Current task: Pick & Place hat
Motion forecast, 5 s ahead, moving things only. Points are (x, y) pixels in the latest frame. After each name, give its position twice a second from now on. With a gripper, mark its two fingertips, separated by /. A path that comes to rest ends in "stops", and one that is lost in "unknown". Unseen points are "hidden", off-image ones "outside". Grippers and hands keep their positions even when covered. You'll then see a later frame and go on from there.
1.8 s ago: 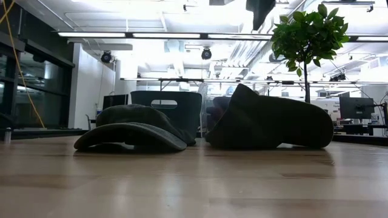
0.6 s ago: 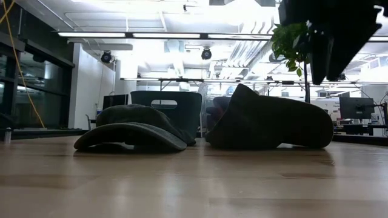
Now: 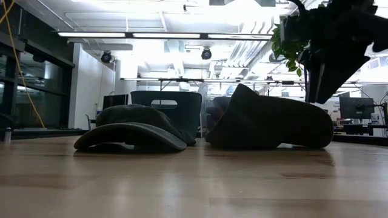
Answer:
black baseball cap: (267, 120) (267, 120) (267, 119) (266, 118) (265, 117) (258, 111) (253, 89) (246, 53) (236, 19) (225, 3) (220, 0)
robot's left gripper: outside outside outside outside outside outside outside outside outside outside (157, 4)/outside
robot's right gripper: (320, 103)/(312, 103) (327, 109)/(320, 108) (313, 123)/(308, 120) (305, 127)/(301, 126) (302, 126)/(302, 126) (293, 116)/(293, 116) (292, 91)/(292, 91) (290, 60)/(290, 60) (268, 11)/(268, 11) (256, 1)/(256, 1) outside

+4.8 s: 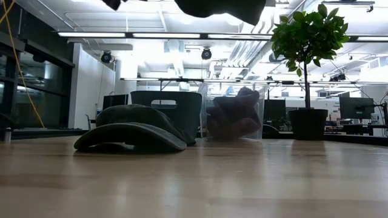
black baseball cap: (221, 0) (219, 0) (217, 1) (216, 2) (217, 5) (207, 17) (190, 31) (175, 29) (165, 36) (168, 43) (176, 46)
robot's left gripper: outside (167, 12)/outside (182, 10)/outside (185, 10)/outside (187, 5)/(187, 5) (187, 5)/(187, 5) outside outside (160, 1)/(160, 1) (162, 20)/(162, 20) (174, 19)/(174, 19)
robot's right gripper: outside outside outside (245, 0)/(245, 0) outside outside outside (246, 3)/(249, 7) stops

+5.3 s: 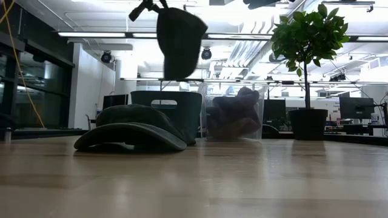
black baseball cap: (181, 42) (173, 57) (172, 69) (175, 80) (172, 91) (166, 92) (161, 92) stops
robot's left gripper: (172, 20)/(172, 20) (168, 29)/(168, 29) (166, 43)/(166, 43) (167, 56)/(167, 56) (168, 76)/(168, 76) (160, 86)/(163, 85) (156, 88)/(170, 80) (154, 81)/(173, 69) (145, 60)/(157, 55) (148, 56)/(149, 56) (158, 63)/(158, 63)
robot's right gripper: (245, 3)/(249, 8) (245, 3)/(249, 9) (247, 6)/(251, 11) (249, 9)/(253, 14) (250, 9)/(253, 13) (250, 9)/(253, 14) (250, 9)/(253, 14) stops

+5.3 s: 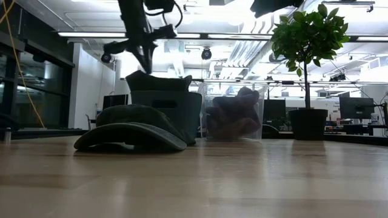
black baseball cap: (159, 93) (158, 93) (158, 93) (152, 93) (150, 93) (150, 93) hidden hidden hidden hidden hidden
robot's left gripper: (150, 74)/(150, 74) (131, 75)/(131, 75) (154, 74)/(154, 74) (142, 90)/(142, 90) (145, 77)/(145, 77) (133, 56)/(133, 56) (127, 75)/(127, 75) (150, 83)/(150, 83) (152, 86)/(152, 86) (153, 82)/(153, 82) (147, 59)/(147, 59)

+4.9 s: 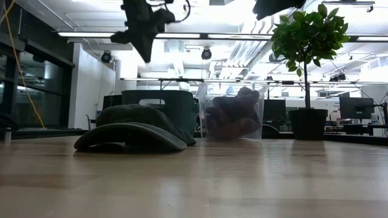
dark green baseball cap: (135, 129) (135, 129) (135, 129) (135, 129) (135, 129) (135, 129) (135, 129) (137, 130) (142, 131) stops
robot's left gripper: (148, 63)/(148, 63) (135, 35)/(135, 35) (127, 21)/(127, 21) (89, 75)/(89, 75) (87, 98)/(88, 98) (100, 110)/(113, 99) (88, 120)/(111, 105) (93, 133)/(118, 121) (111, 130)/(134, 112) (118, 130)/(141, 111) (117, 135)/(133, 124)
robot's right gripper: (254, 14)/(257, 19) (256, 16)/(259, 21) (259, 15)/(260, 21) (264, 19)/(265, 25) stops

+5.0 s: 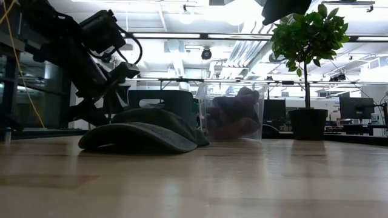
dark green baseball cap: (144, 131) (138, 133) (140, 124) (157, 75) (166, 45) (173, 23) (180, 0) hidden hidden hidden hidden
robot's left gripper: (117, 135)/(133, 124) (124, 130)/(125, 130) (140, 104)/(140, 104) (157, 44)/(157, 44) outside outside outside outside outside outside outside
robot's right gripper: (262, 17)/(264, 24) (262, 17)/(264, 24) (263, 16)/(264, 24) (255, 0)/(255, 12) outside outside outside outside outside outside outside

